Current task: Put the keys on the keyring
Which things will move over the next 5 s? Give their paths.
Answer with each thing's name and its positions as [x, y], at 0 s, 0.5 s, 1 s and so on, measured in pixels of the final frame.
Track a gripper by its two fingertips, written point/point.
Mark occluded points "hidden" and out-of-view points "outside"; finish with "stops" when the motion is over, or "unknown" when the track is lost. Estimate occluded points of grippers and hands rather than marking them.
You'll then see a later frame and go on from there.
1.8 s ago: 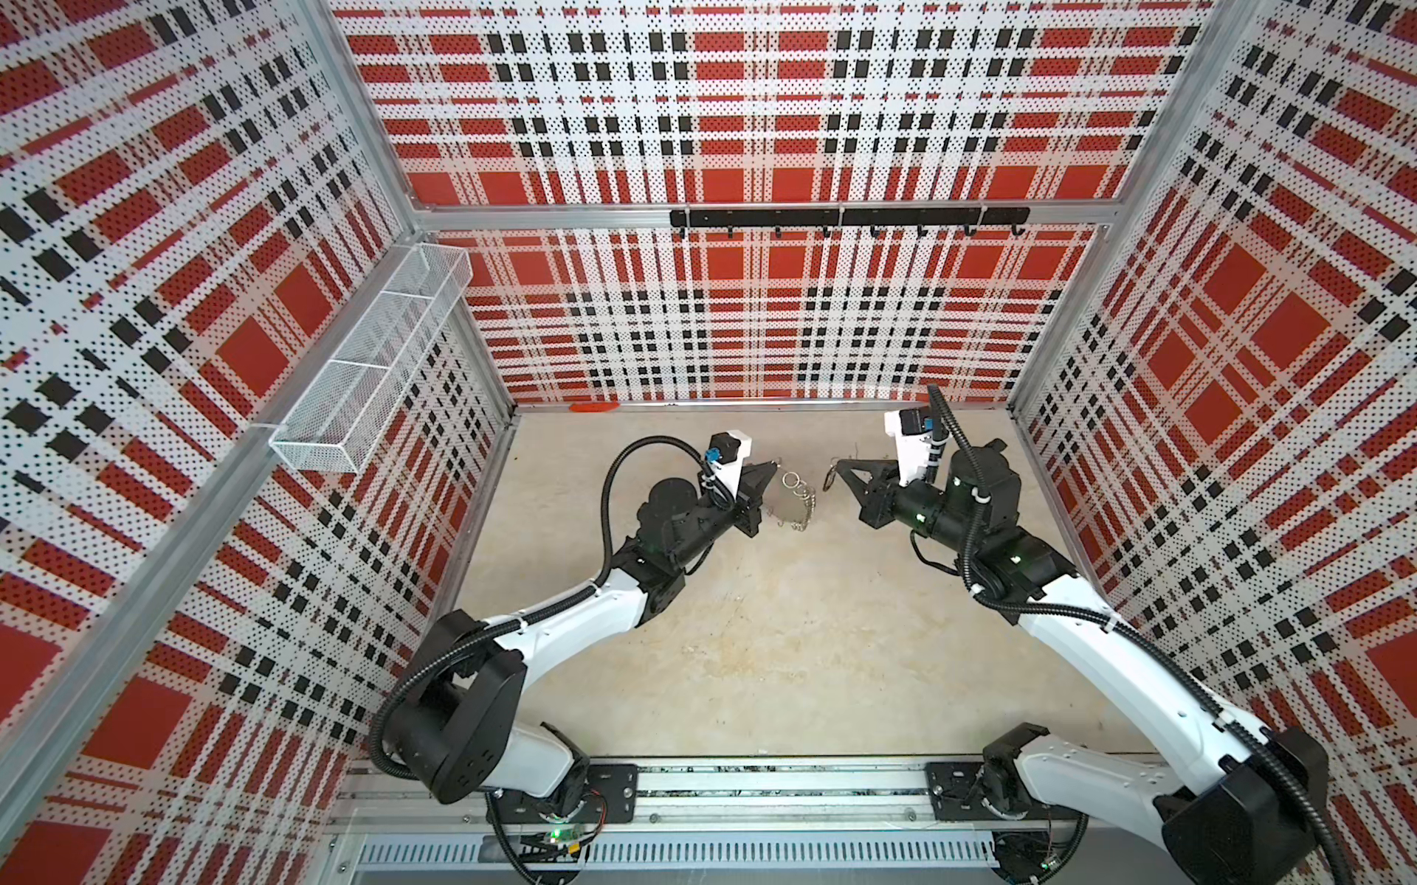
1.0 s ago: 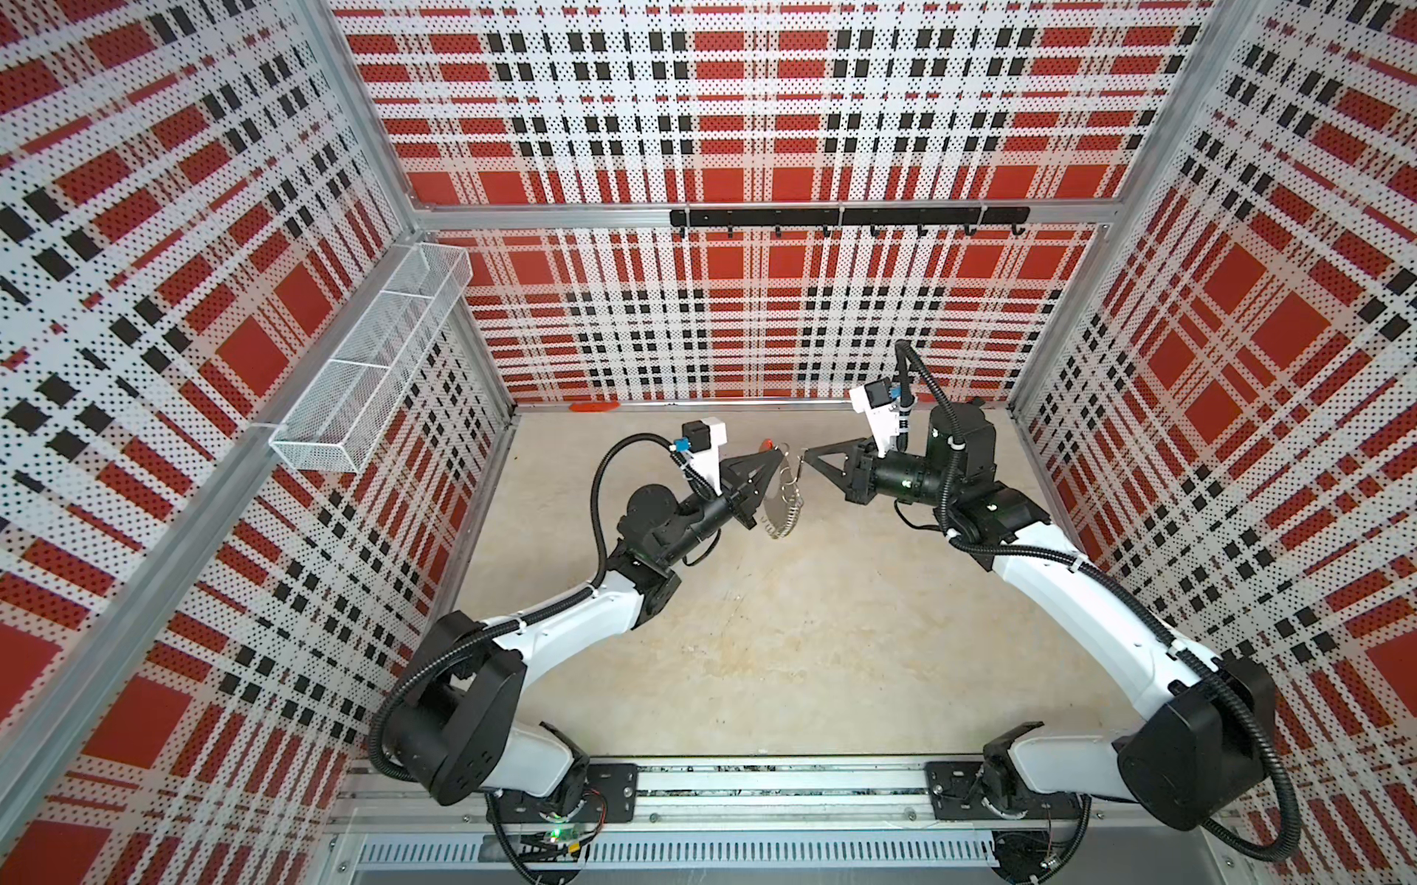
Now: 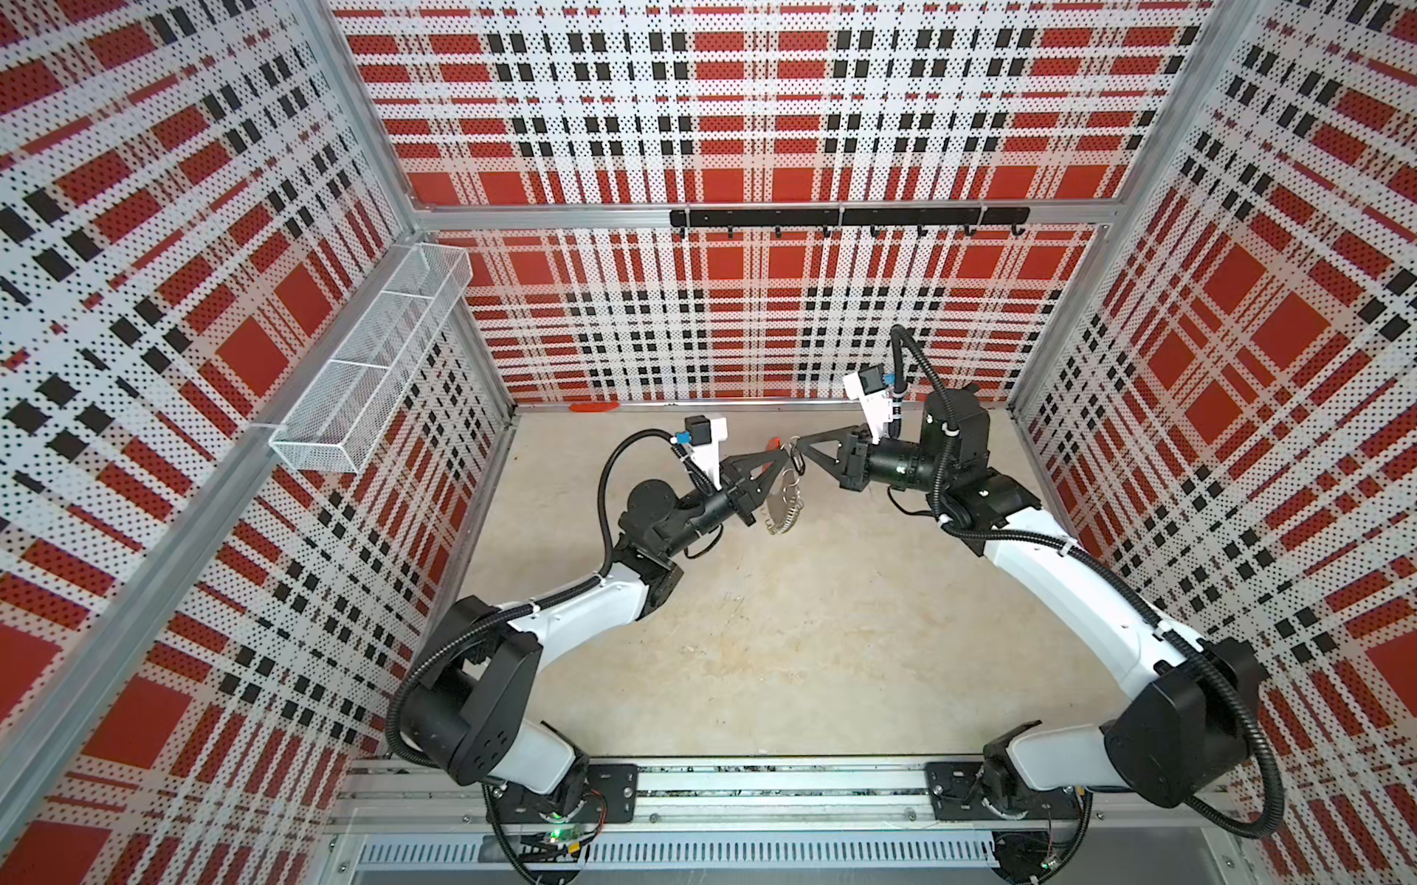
robot's right gripper: [797, 444]/[798, 444] [792, 445]/[792, 444] [793, 444]/[793, 444] [795, 445]/[795, 445] [796, 455]/[797, 454] [799, 456]/[800, 456] [798, 456]/[800, 456] [811, 458]/[827, 452] [804, 447]/[812, 439] [797, 451]/[798, 447] [795, 449]/[795, 443]

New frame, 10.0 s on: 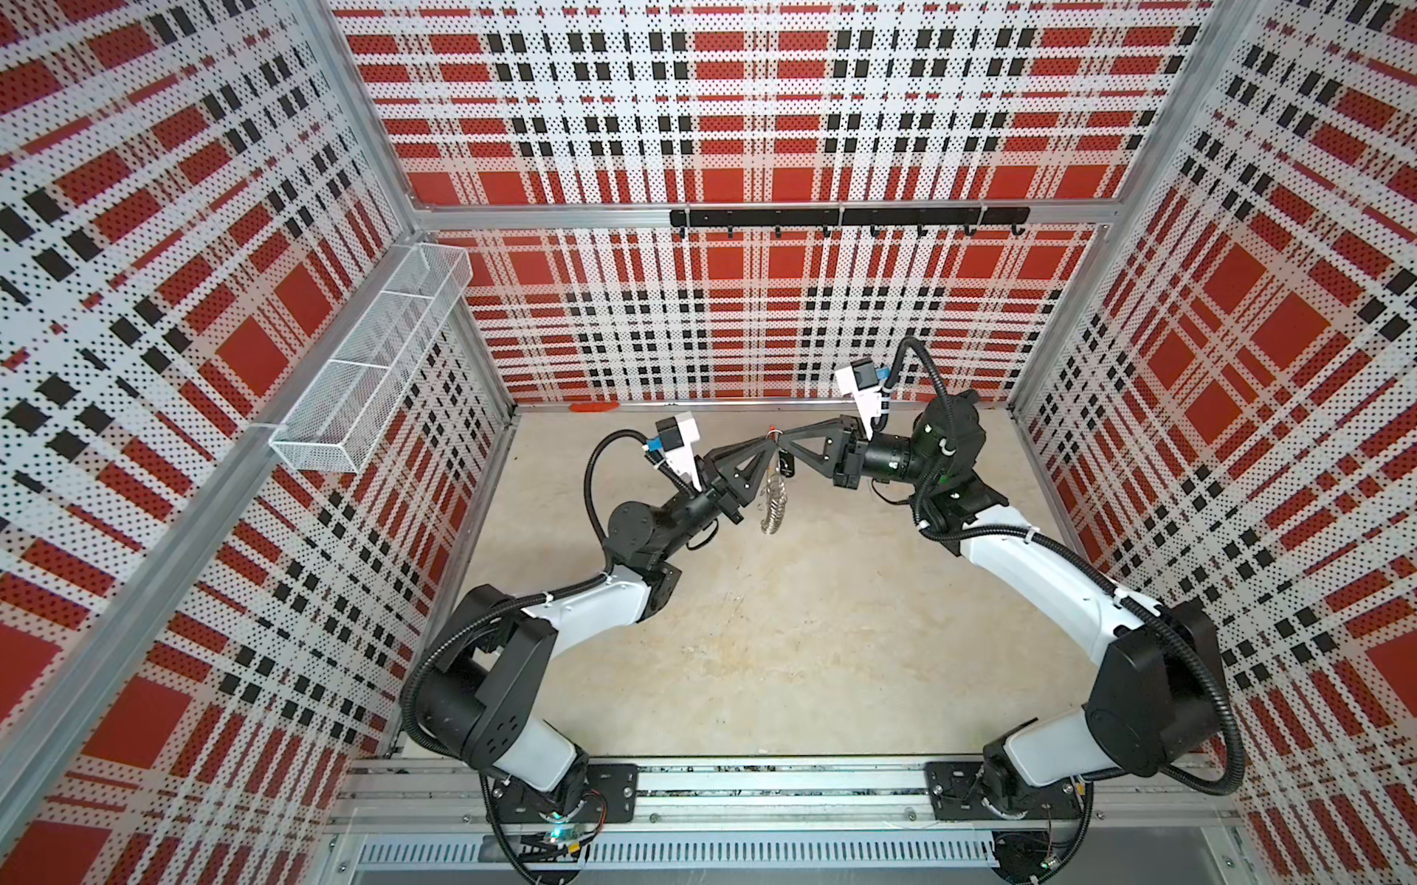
metal keyring plate with red handle: [773, 482] [779, 469] [773, 500] [771, 496] [769, 495] [757, 494] [751, 499] [752, 496] [753, 491] [753, 502] [753, 511]
robot's left gripper: [772, 441]/[775, 445] [759, 435]/[769, 448] [776, 447]/[780, 460] [762, 451]/[766, 463] [756, 444]/[761, 461] [744, 437]/[749, 452] [747, 447]/[751, 460] [748, 454]/[751, 465] [750, 454]/[752, 465] [750, 461]/[752, 470] [750, 467]/[750, 468]
robot's right gripper: [778, 441]/[778, 439] [784, 442]/[785, 440] [781, 455]/[782, 453] [777, 459]/[778, 458] [774, 462]/[775, 460] [763, 463]/[764, 461] stops

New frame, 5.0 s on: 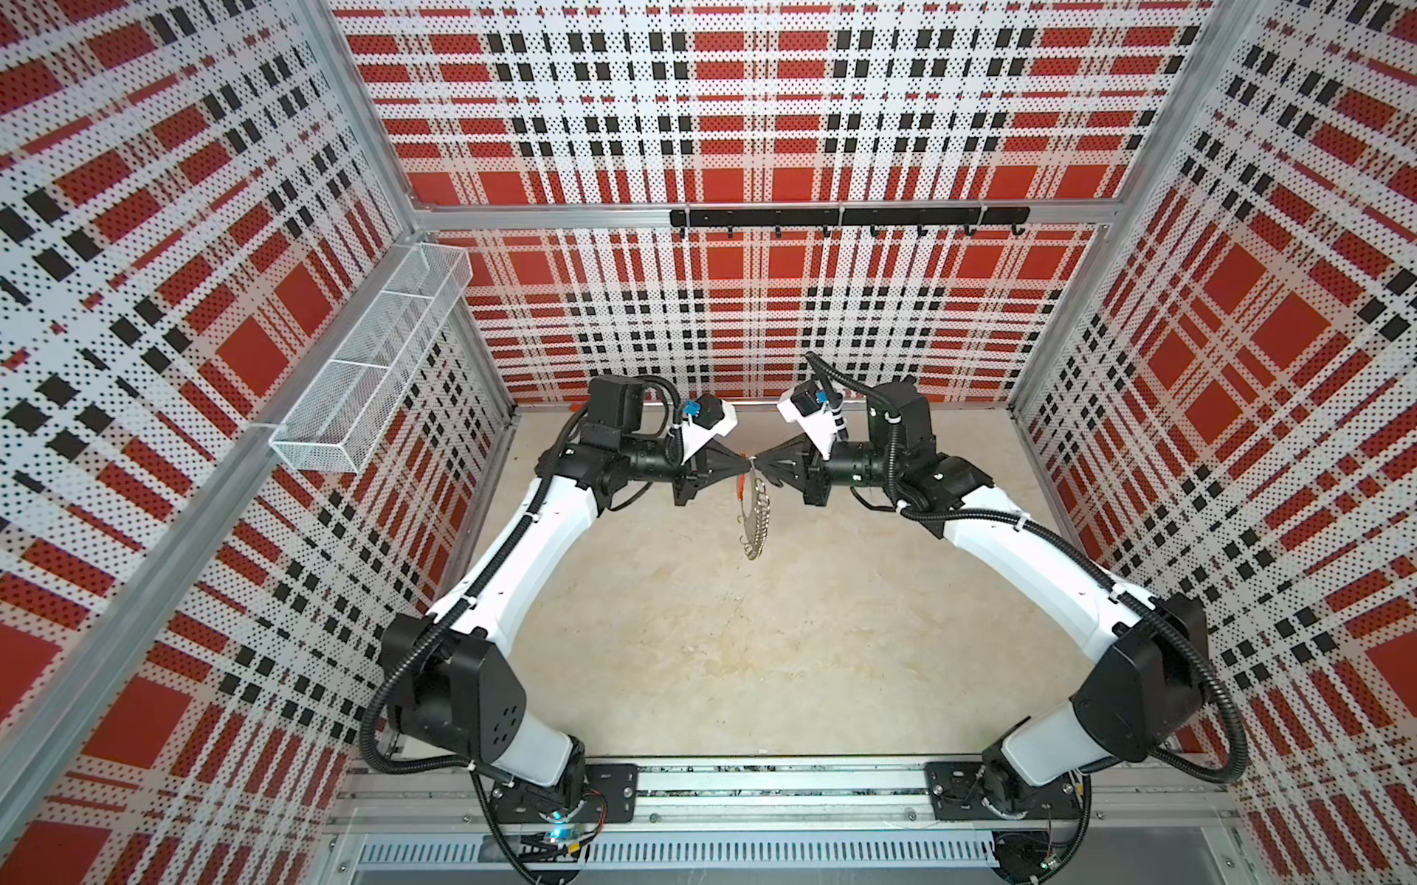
metal keyring plate with red handle: [753, 511] [755, 491] [757, 479] [758, 479] [757, 476] [759, 475] [758, 490] [749, 472] [760, 474] stops
robot's right gripper: [754, 464]/[755, 462] [770, 464]/[777, 449] [775, 453]/[774, 441] [771, 452]/[770, 440] [765, 445]/[765, 434] [764, 441]/[764, 440] [764, 444]/[764, 443] [773, 449]/[774, 442] [773, 446]/[775, 432] [762, 444]/[762, 436] [760, 440]/[760, 439]

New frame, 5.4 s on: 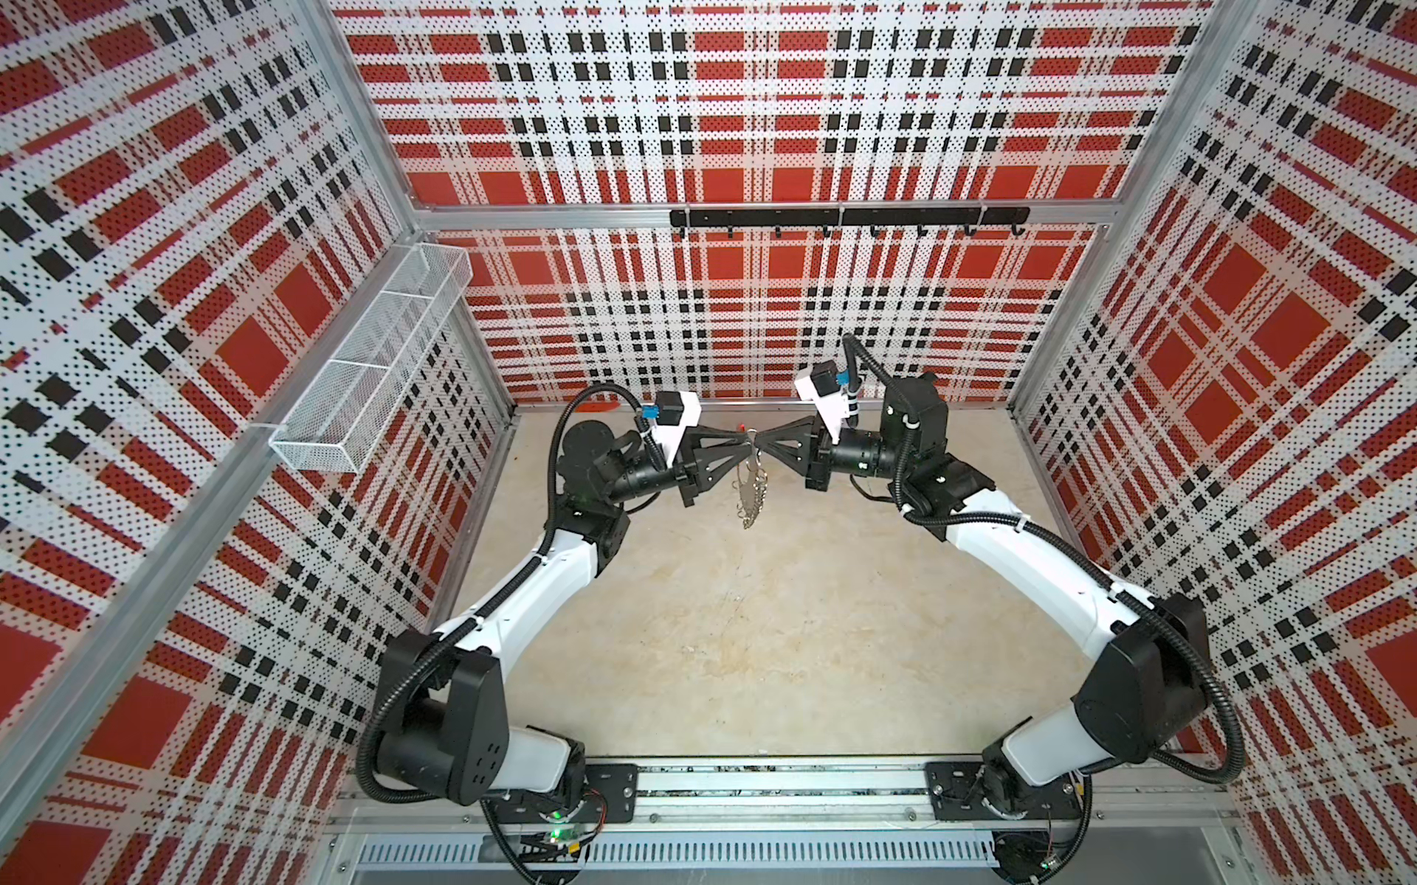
robot's right gripper: [758, 439]/[759, 437] [763, 456]/[764, 455] [761, 460]/[762, 459] [762, 463]/[763, 461] [762, 464]/[763, 463] [761, 463]/[764, 458] [783, 442]/[789, 430] [776, 433]/[776, 422] [769, 435]/[769, 427] stops

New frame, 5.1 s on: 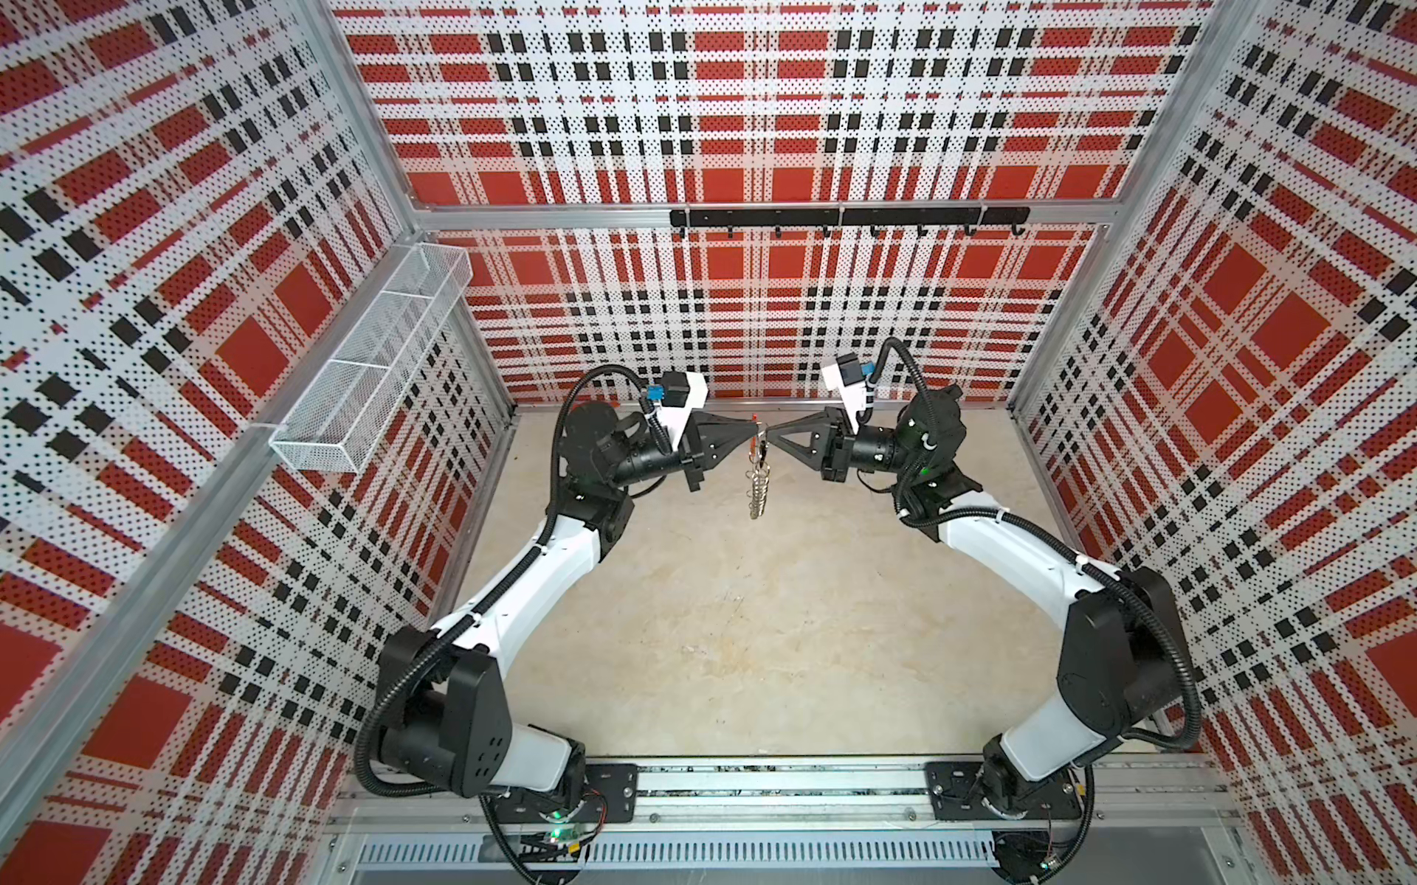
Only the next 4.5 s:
metal keyring plate with red handle: [757, 469] [733, 456] [781, 481] [747, 464] [759, 480] [764, 482] [771, 488] stops
robot's left gripper: [756, 427]/[756, 428] [761, 428]/[761, 429] [761, 430]/[761, 430] [763, 431]/[763, 431] [758, 427]/[760, 432] [764, 413]/[771, 428] [768, 442]/[772, 457] [763, 439]/[768, 455] stops
robot's right gripper: [767, 435]/[767, 434] [758, 441]/[758, 436] [798, 432]/[801, 421] [768, 440]/[770, 430] [769, 434]/[769, 431] [773, 441]/[775, 438] [774, 450]/[776, 447] [774, 451]/[776, 448] [772, 452]/[774, 449] [767, 458]/[784, 434]

